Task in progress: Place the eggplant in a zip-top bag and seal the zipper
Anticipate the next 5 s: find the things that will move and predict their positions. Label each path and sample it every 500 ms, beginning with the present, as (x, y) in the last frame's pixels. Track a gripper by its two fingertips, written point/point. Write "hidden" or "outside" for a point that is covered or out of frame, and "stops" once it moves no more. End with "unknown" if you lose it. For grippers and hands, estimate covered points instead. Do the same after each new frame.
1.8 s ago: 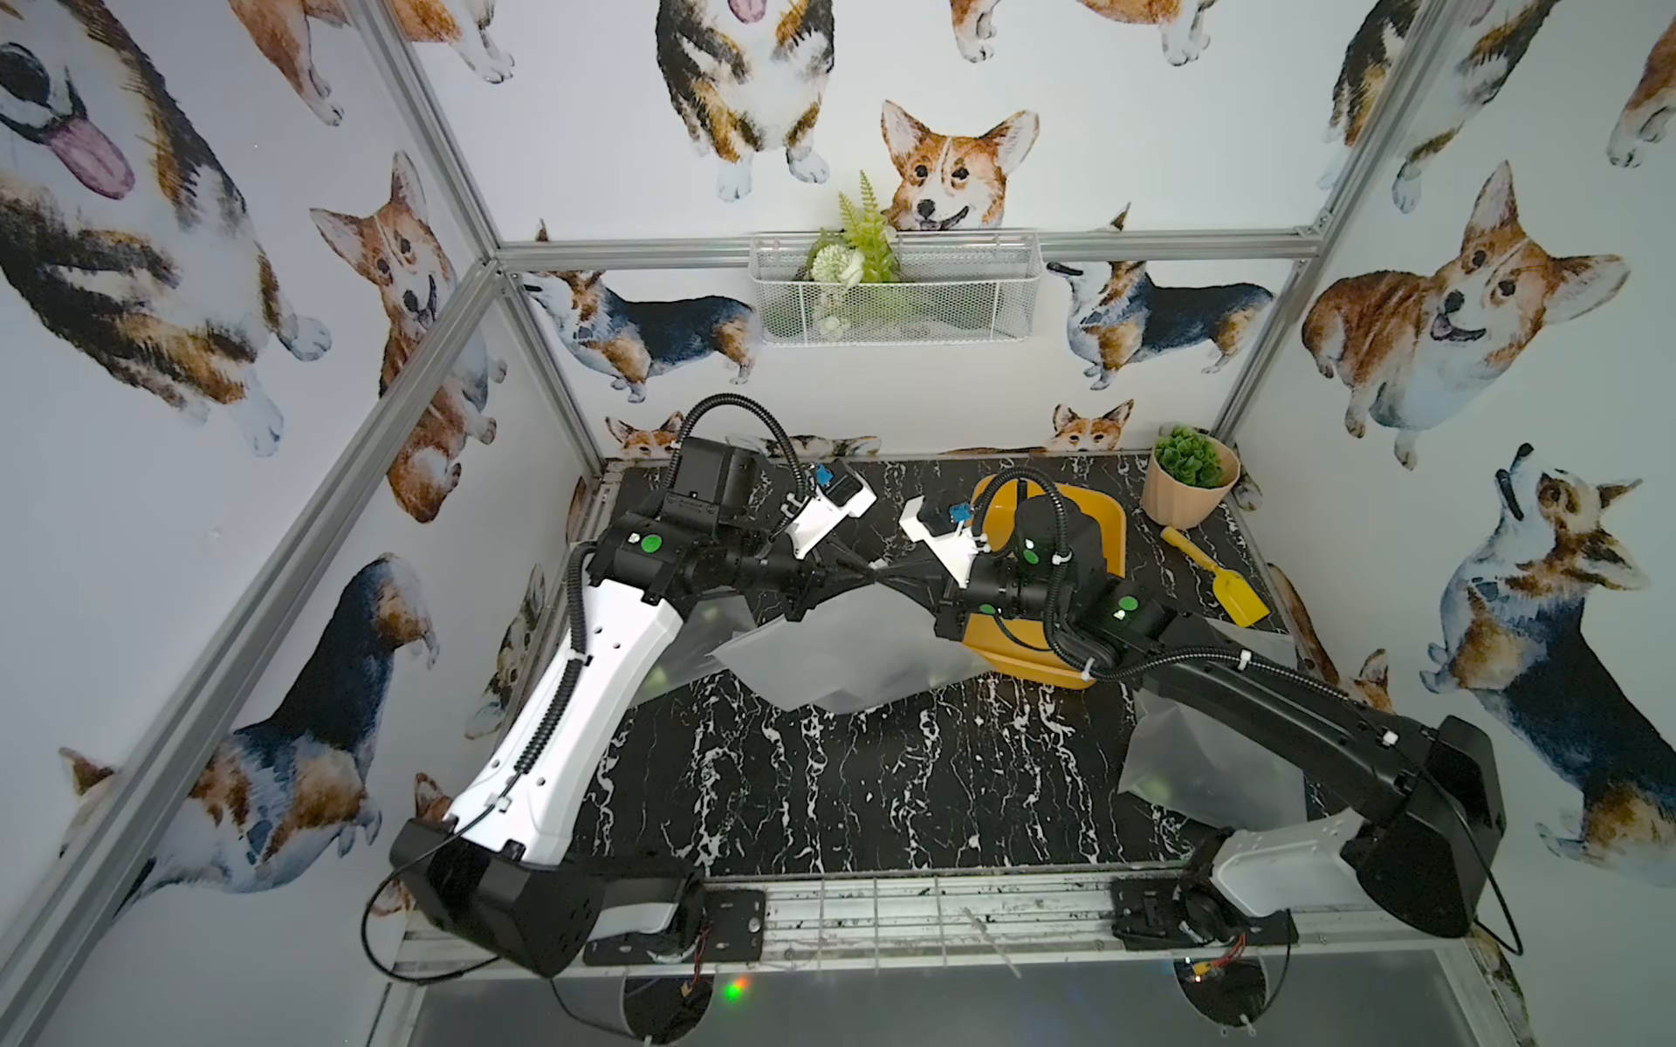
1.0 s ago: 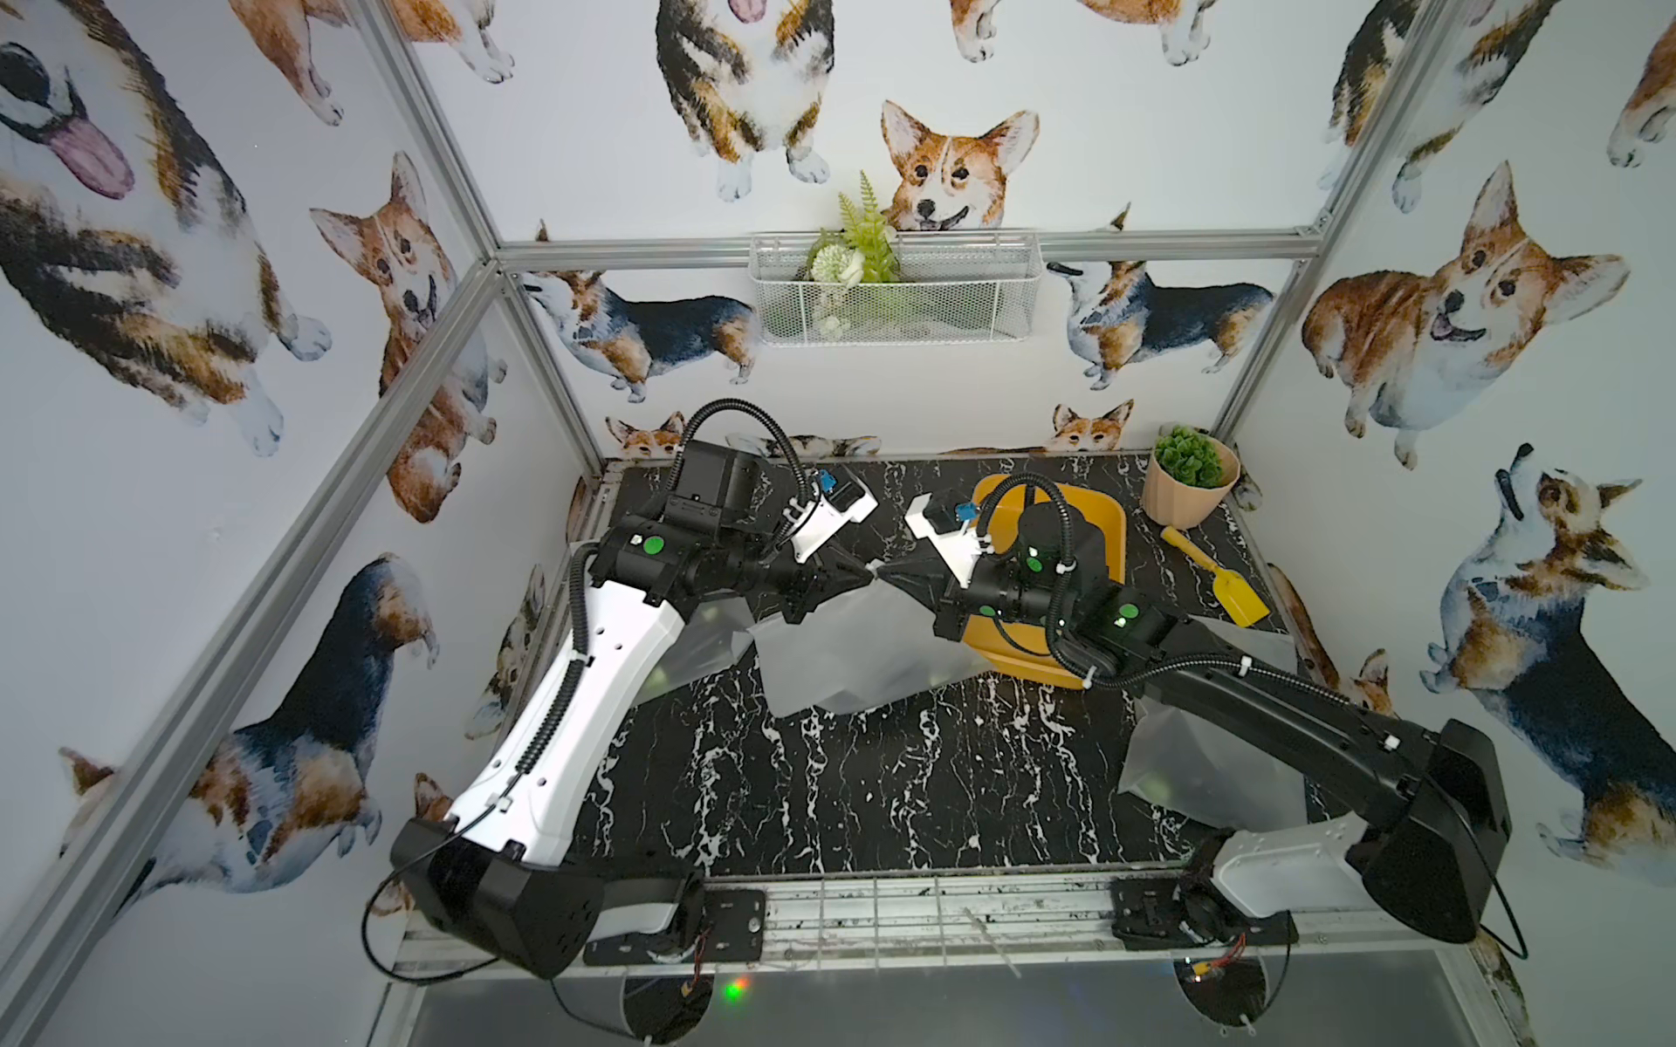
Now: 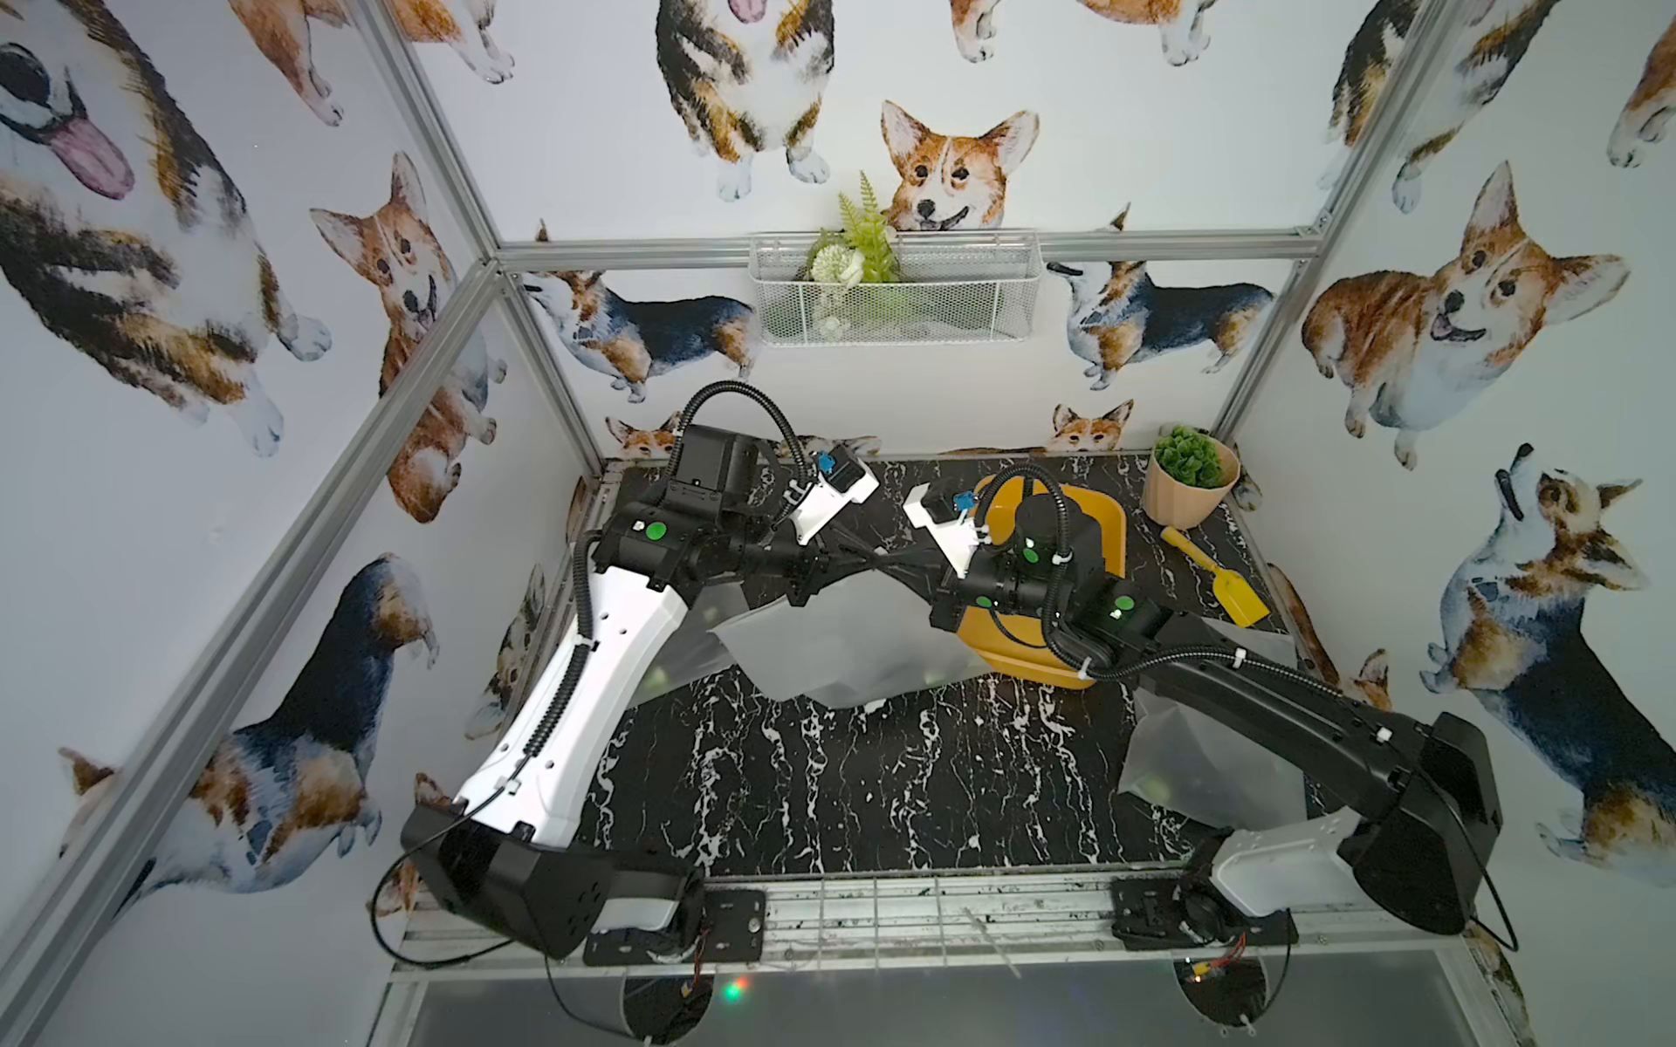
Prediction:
robot's left gripper: (876, 557)/(877, 560) (870, 559)/(872, 562) (861, 558)/(863, 562) (862, 555)/(871, 571) (872, 544)/(881, 562) (873, 559)/(875, 564) (873, 559)/(874, 561) (904, 578)/(904, 579) (908, 588)/(908, 590) (906, 590)/(906, 592) (896, 596)/(897, 598)
robot's right gripper: (877, 563)/(877, 562) (880, 558)/(880, 558) (887, 547)/(887, 547) (888, 555)/(888, 554) (885, 563)/(885, 563) (885, 562)/(886, 562) (887, 558)/(887, 558) (929, 576)/(936, 551) (919, 593)/(923, 569) (912, 588)/(912, 586) (902, 595)/(902, 594)

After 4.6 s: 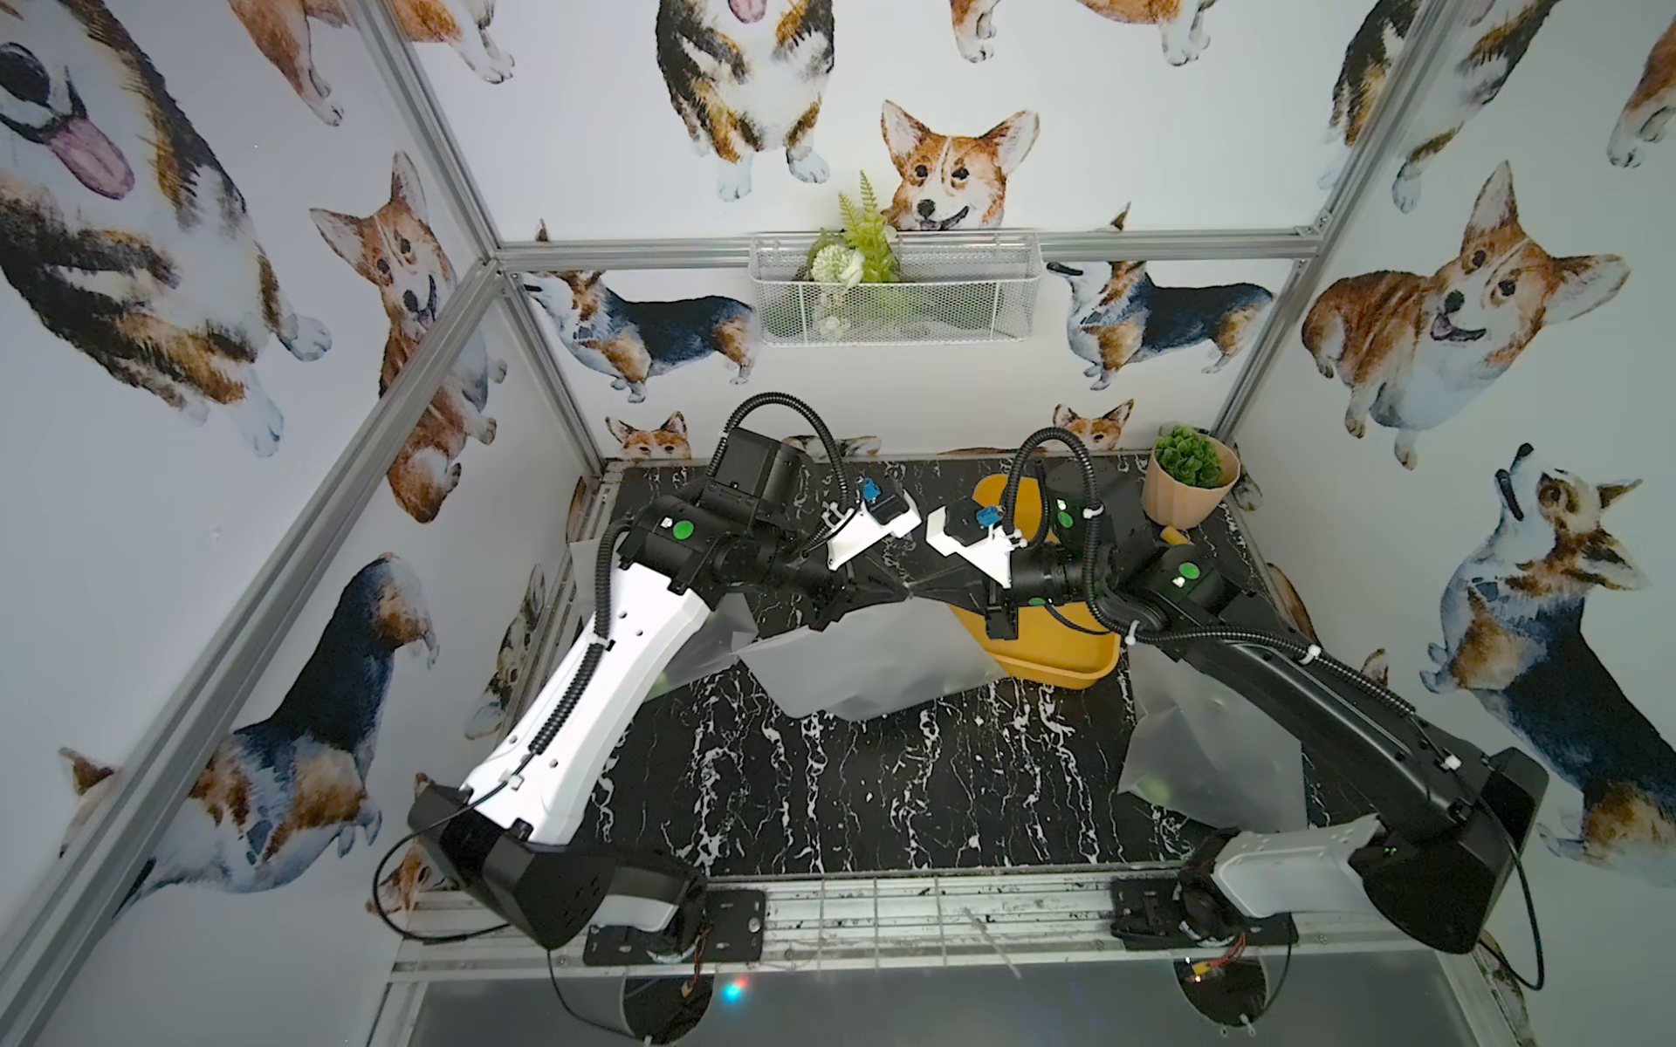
translucent zip-top bag with eggplant: (872, 652) (867, 654) (866, 644) (864, 635) (867, 627) (884, 608) (907, 592) (914, 586) (914, 586) (824, 520) (805, 511)
robot's left gripper: (905, 591)/(906, 593) (897, 590)/(897, 592) (889, 576)/(890, 578) (881, 562)/(882, 564) (875, 559)/(876, 561) (849, 548)/(850, 549) (824, 531)/(825, 533) (800, 529)/(802, 530) (792, 530)/(793, 531) (766, 455)/(767, 456) (765, 398)/(767, 398)
robot's right gripper: (911, 590)/(911, 589) (903, 589)/(903, 588) (897, 570)/(897, 570) (897, 553)/(897, 553) (901, 545)/(902, 545) (934, 514)/(934, 513) (964, 490)/(965, 490) (977, 484)/(977, 484) (980, 483)/(981, 483) (896, 493)/(897, 493) (897, 419)/(898, 419)

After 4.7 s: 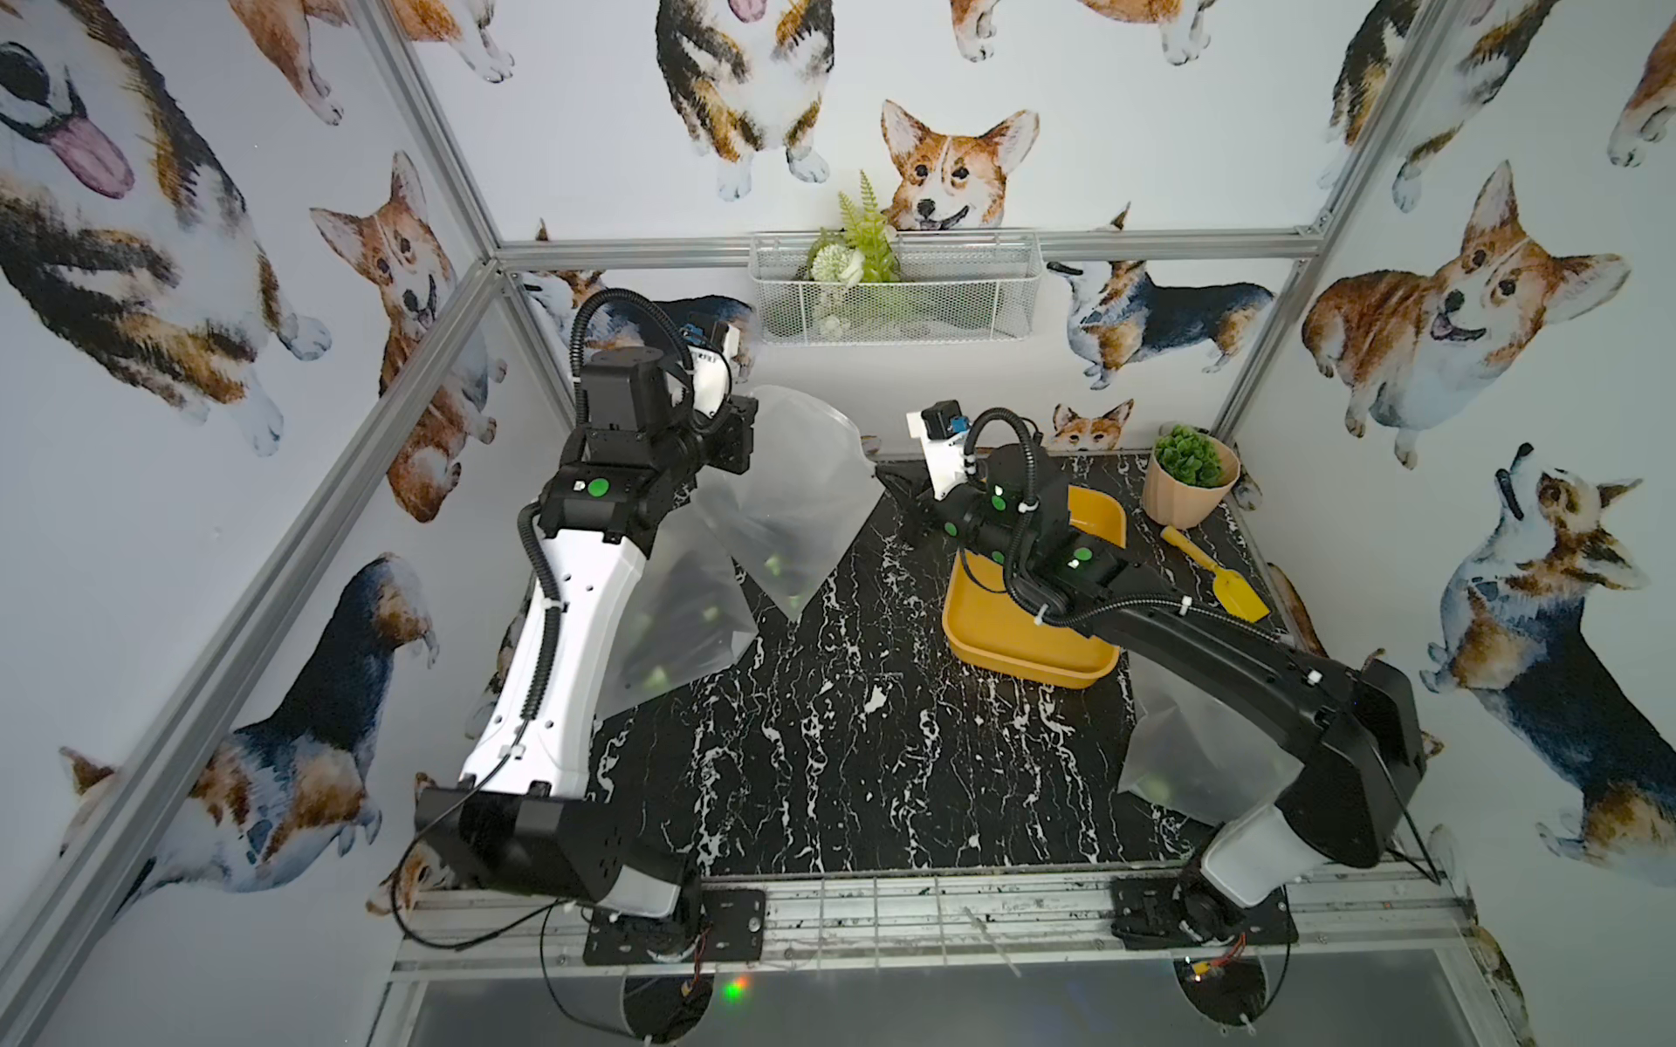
translucent zip-top bag with eggplant: (786, 492) (818, 524) (850, 557) (869, 576) (868, 577) (867, 578) (870, 575) (860, 570) (829, 576) stops
robot's left gripper: (752, 405)/(754, 405) (767, 396)/(769, 396) (789, 454)/(791, 455) (800, 525)/(802, 526) (744, 463)/(790, 463) (771, 475)/(822, 475) (861, 557)/(879, 557) (858, 555)/(862, 554) (788, 520)/(842, 513) (673, 583)/(738, 580) (669, 628)/(731, 622)
robot's right gripper: (881, 469)/(881, 468) (905, 420)/(905, 420) (932, 465)/(933, 465) (923, 492)/(925, 491) (896, 472)/(954, 445) (939, 469)/(998, 454) (923, 480)/(979, 468) (940, 453)/(1000, 438) (1010, 539)/(1074, 526) (1145, 594)/(1219, 604) (1136, 615)/(1204, 627)

